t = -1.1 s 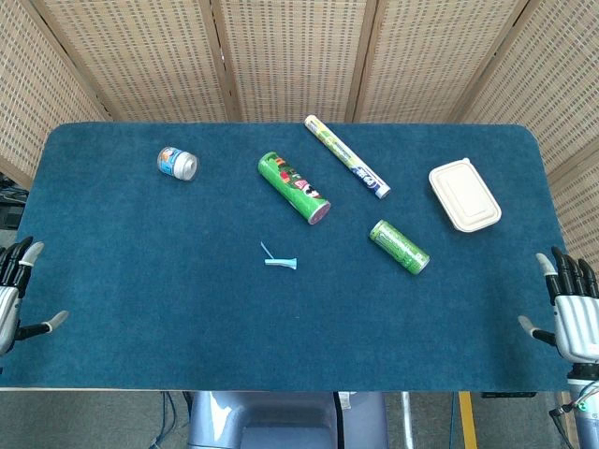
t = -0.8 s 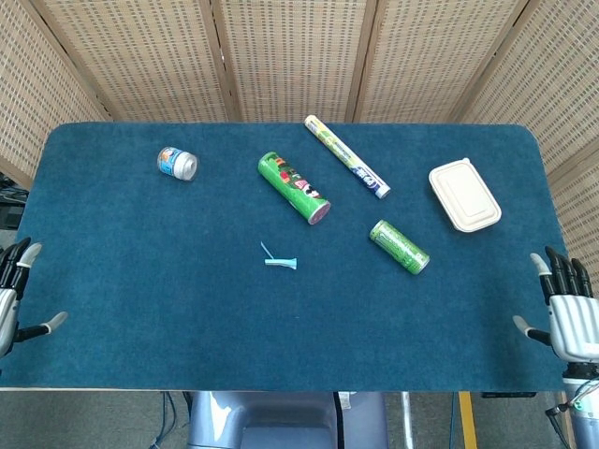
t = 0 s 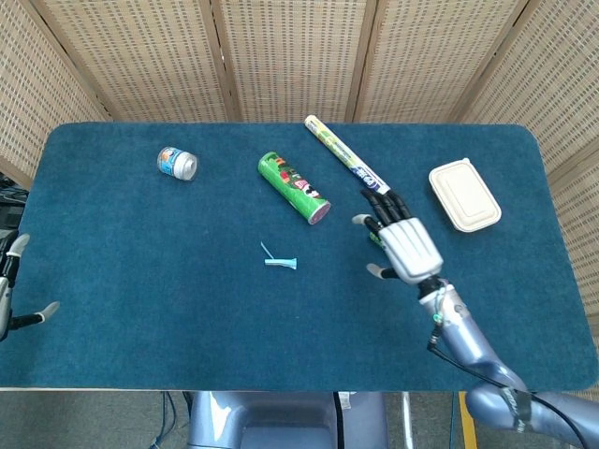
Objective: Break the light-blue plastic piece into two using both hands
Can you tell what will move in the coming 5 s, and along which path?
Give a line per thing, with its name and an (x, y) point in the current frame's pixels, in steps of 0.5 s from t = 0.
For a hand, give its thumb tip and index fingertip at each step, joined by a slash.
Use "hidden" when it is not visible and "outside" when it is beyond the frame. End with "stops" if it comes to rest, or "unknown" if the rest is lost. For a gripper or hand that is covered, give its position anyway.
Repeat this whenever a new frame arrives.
left robot hand: (58, 304)/(28, 236) (55, 298)/(24, 231) (57, 297)/(28, 230) (58, 297)/(28, 230) (58, 297)/(29, 230) (57, 297)/(28, 230) (59, 297)/(30, 230) (95, 274)/(89, 212) (170, 258)/(184, 218) (229, 257)/(240, 237) (248, 255)/(255, 241)
right robot hand: (368, 267)/(354, 220) (295, 268)/(284, 239) (290, 270)/(283, 248) (291, 270)/(286, 252) (292, 269)/(287, 255) (291, 268)/(288, 259) (290, 268)/(286, 259) (289, 266)/(285, 257) (291, 264)/(287, 256) (295, 262)/(291, 254) (299, 262)/(295, 254)

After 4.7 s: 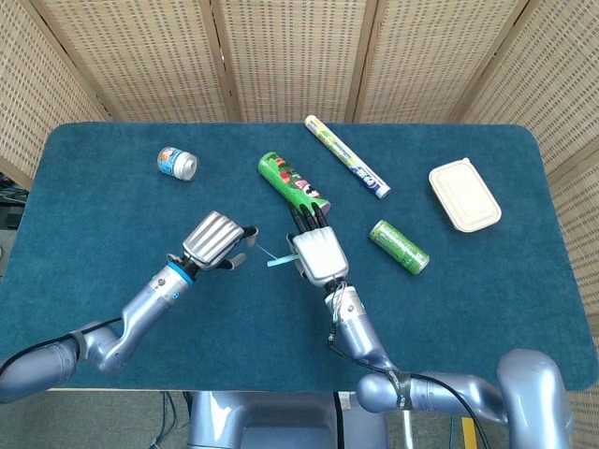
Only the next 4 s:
light-blue plastic bar: (284, 260) (288, 262) (285, 263) (286, 263) (287, 264) (295, 261) (310, 257) (318, 257) (322, 253)
thin light-blue strip: (267, 253) (270, 255) (266, 255) (267, 255) (269, 255) (259, 251) (223, 245) (189, 241) (184, 241)
left robot hand: (244, 256)/(253, 242) (250, 254)/(256, 240) (256, 256)/(261, 244) (261, 256)/(265, 247) (266, 256)/(269, 249) (256, 252)/(259, 245) (219, 247)/(221, 240) (167, 250)/(167, 223) (127, 258)/(124, 193)
right robot hand: (297, 261)/(293, 254) (300, 262)/(297, 254) (297, 263)/(294, 255) (298, 263)/(295, 256) (300, 264)/(296, 256) (308, 261)/(305, 254) (322, 258)/(320, 251) (340, 261)/(336, 235) (364, 262)/(358, 200)

